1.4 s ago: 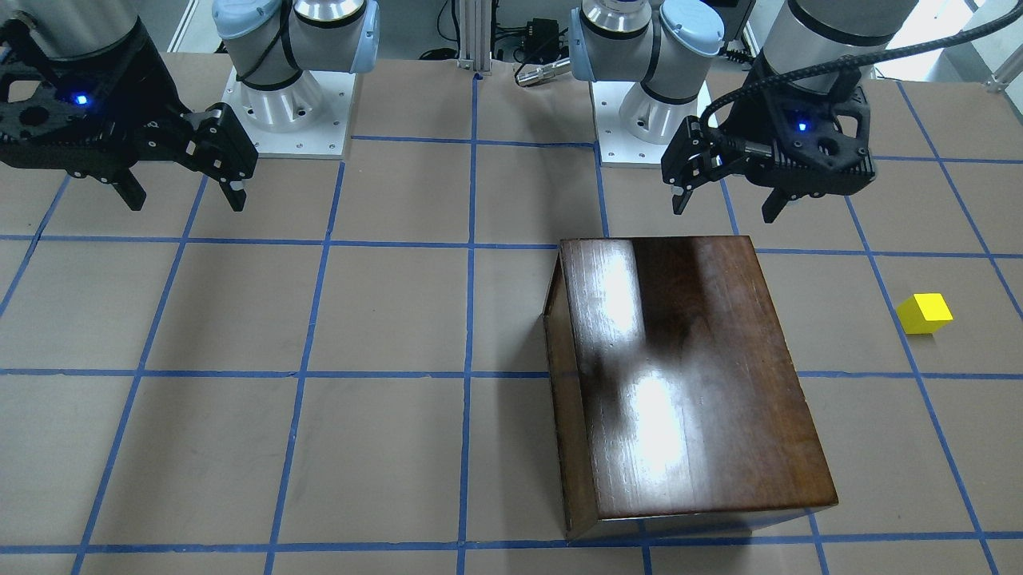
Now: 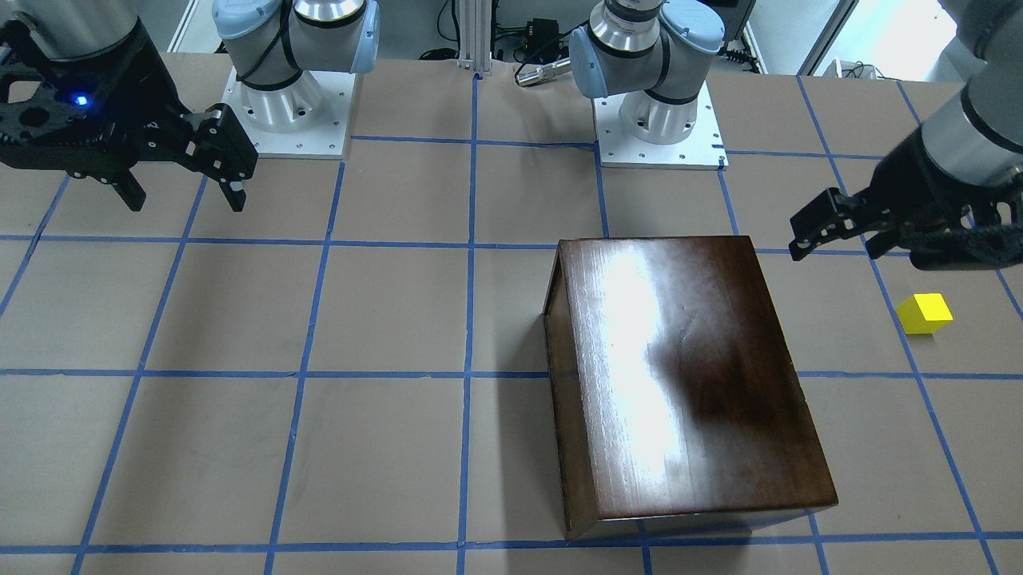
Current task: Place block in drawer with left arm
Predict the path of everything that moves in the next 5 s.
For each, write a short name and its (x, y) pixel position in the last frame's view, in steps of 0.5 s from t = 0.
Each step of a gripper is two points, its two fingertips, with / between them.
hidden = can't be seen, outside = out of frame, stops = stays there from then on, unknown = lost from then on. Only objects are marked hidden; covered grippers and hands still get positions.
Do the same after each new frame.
robot's left gripper: (865, 256)/(795, 257) (884, 300)/(821, 299) (863, 337)/(805, 334) (847, 345)/(792, 342) (840, 349)/(786, 346) (834, 353)/(782, 351) (827, 357)/(776, 354) (825, 361)/(775, 358) (826, 362)/(775, 359) (833, 367)/(783, 365) (846, 366)/(797, 365)

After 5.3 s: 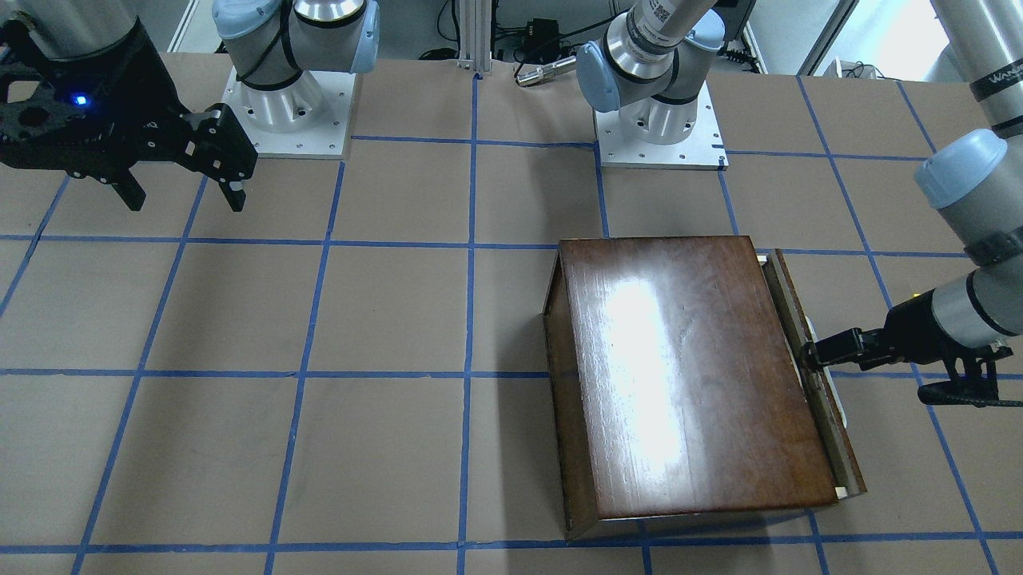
wooden drawer: (778, 379) (793, 378) (808, 377) (821, 376) stops
robot's left gripper: (854, 364)/(806, 365) (869, 361)/(822, 363) (881, 358)/(835, 361) (892, 354)/(848, 359) (898, 352)/(855, 358) (921, 344)/(875, 350) (968, 312)/(911, 309) (988, 282)/(932, 259) (989, 293)/(937, 258) (969, 309)/(927, 269) (953, 321)/(917, 280)

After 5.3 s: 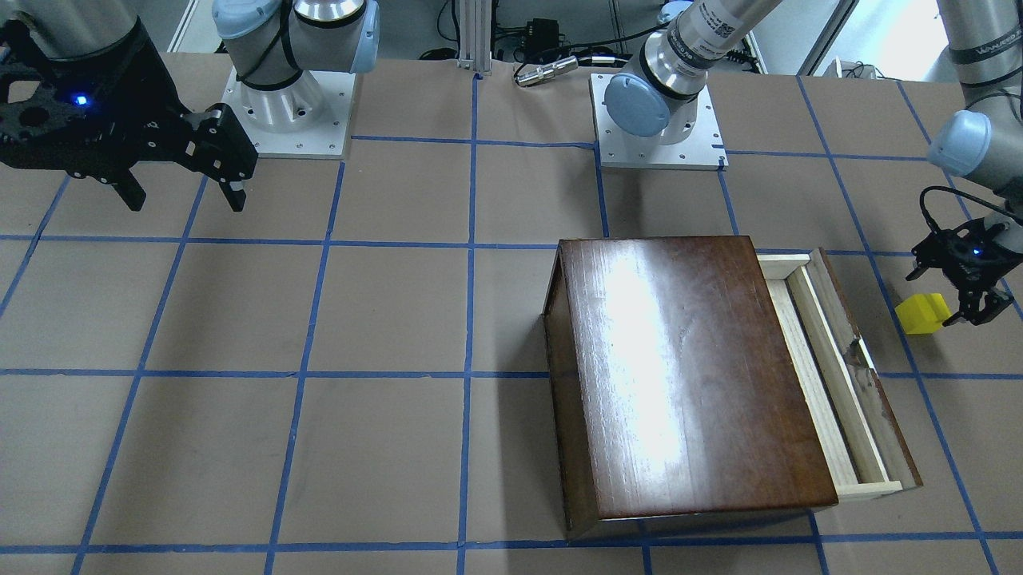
yellow block: (924, 313) (924, 313) (924, 313) (923, 313) (923, 313) (921, 312) (918, 312) (921, 309) (925, 304) (931, 295) (936, 285)
robot's left gripper: (944, 323)/(910, 282) (945, 329)/(912, 287) (939, 331)/(908, 289) (935, 333)/(906, 290) (932, 334)/(903, 291) (928, 337)/(899, 294) (922, 335)/(899, 300) (918, 331)/(902, 306) (927, 327)/(910, 302) (951, 315)/(933, 286) (953, 305)/(935, 272)

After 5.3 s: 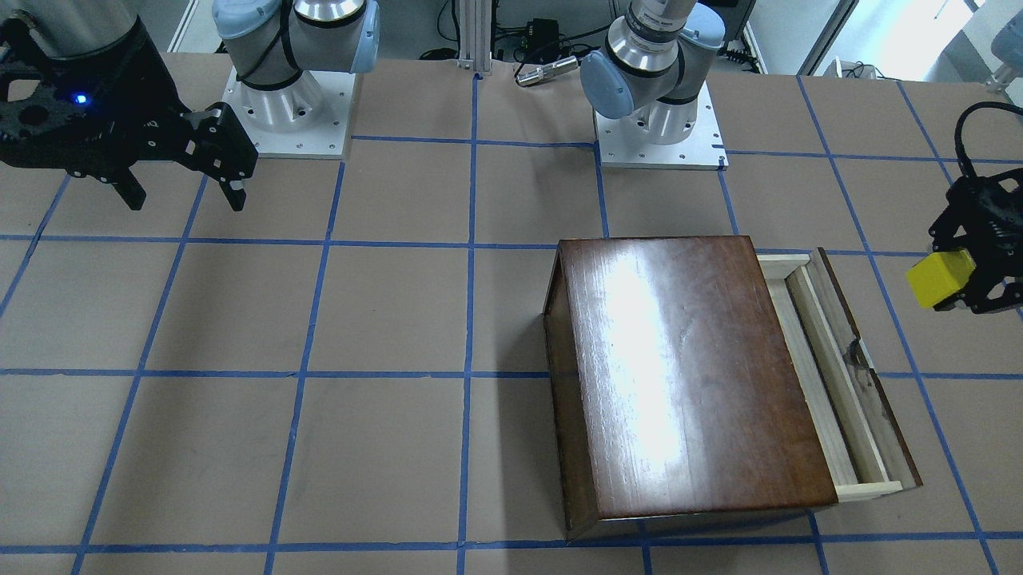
yellow block: (940, 280) (882, 309) (836, 335) (824, 348) (820, 354) (815, 360) (812, 370) stops
robot's left gripper: (912, 314)/(894, 279) (851, 341)/(835, 304) (837, 360)/(822, 323) (820, 378)/(807, 341) (814, 385)/(802, 348) (809, 389)/(796, 353) (815, 400)/(796, 345) (837, 375)/(807, 312) (837, 312)/(793, 248) (778, 270)/(719, 216) (757, 243)/(682, 212)

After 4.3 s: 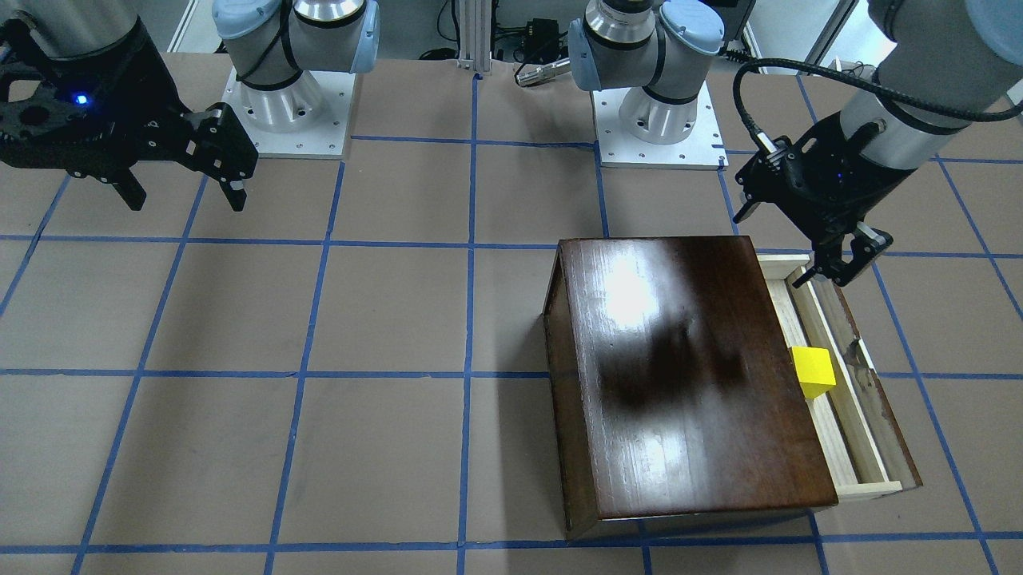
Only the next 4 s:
robot's left gripper: (798, 285)/(744, 225) (760, 250)/(690, 210) (768, 239)/(689, 221) (772, 243)/(690, 238) stops

